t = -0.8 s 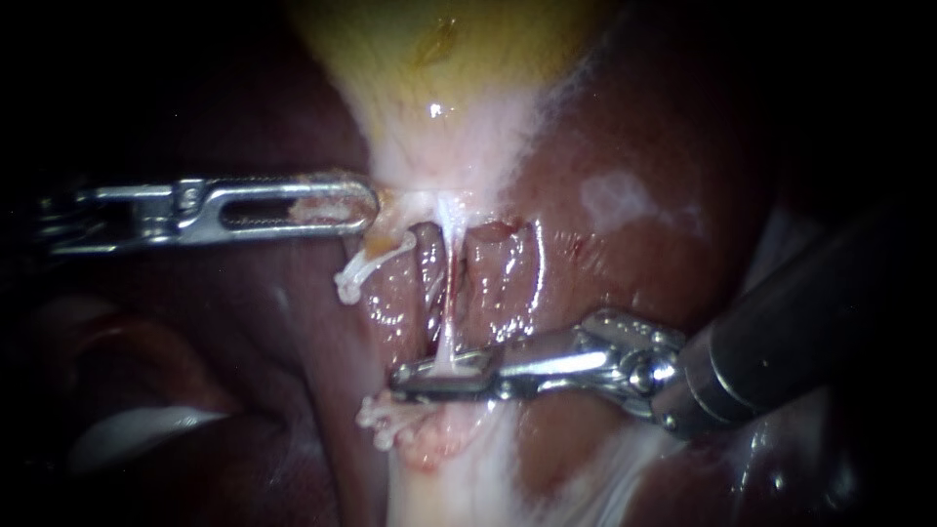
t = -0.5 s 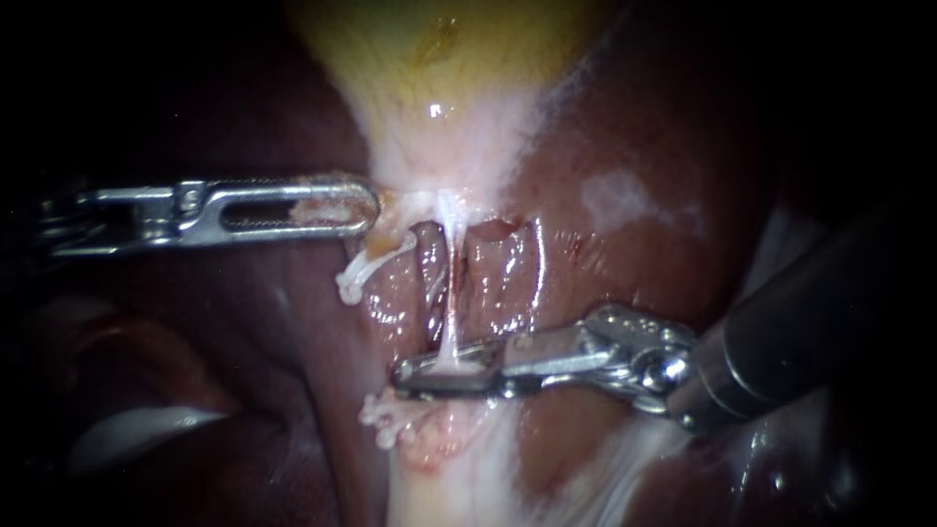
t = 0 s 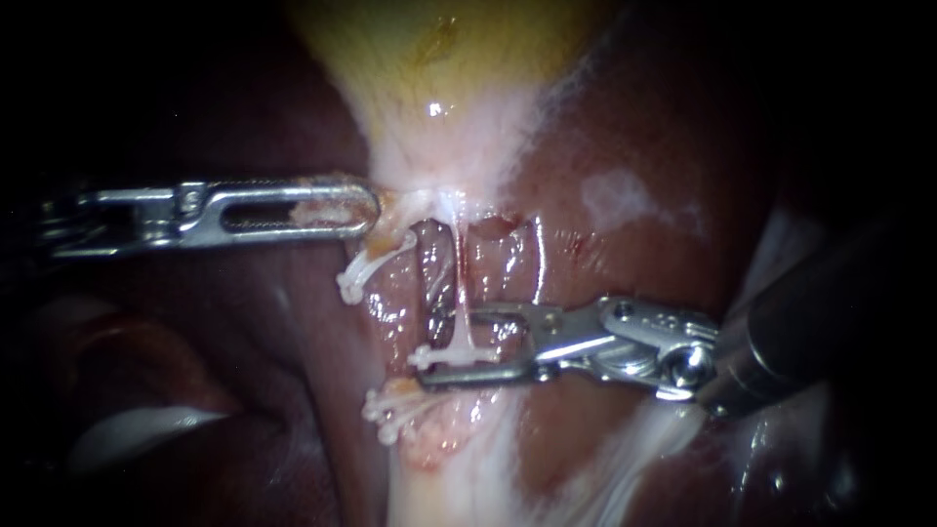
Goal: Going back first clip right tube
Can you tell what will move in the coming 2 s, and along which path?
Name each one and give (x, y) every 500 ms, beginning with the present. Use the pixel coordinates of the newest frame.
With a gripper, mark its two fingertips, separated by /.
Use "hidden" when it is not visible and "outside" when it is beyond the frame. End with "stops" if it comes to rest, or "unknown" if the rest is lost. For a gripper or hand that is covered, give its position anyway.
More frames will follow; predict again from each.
cut tube stump with white clip: (381, 252) (381, 252) (385, 253) (408, 262) (417, 269)
left gripper: (373, 198)/(376, 211) (373, 198)/(376, 211) (379, 201)/(382, 214) (427, 215)/(432, 228) (445, 218)/(449, 233)
right gripper: (435, 313)/(420, 381) (515, 287)/(514, 367) (562, 255)/(562, 343) stops

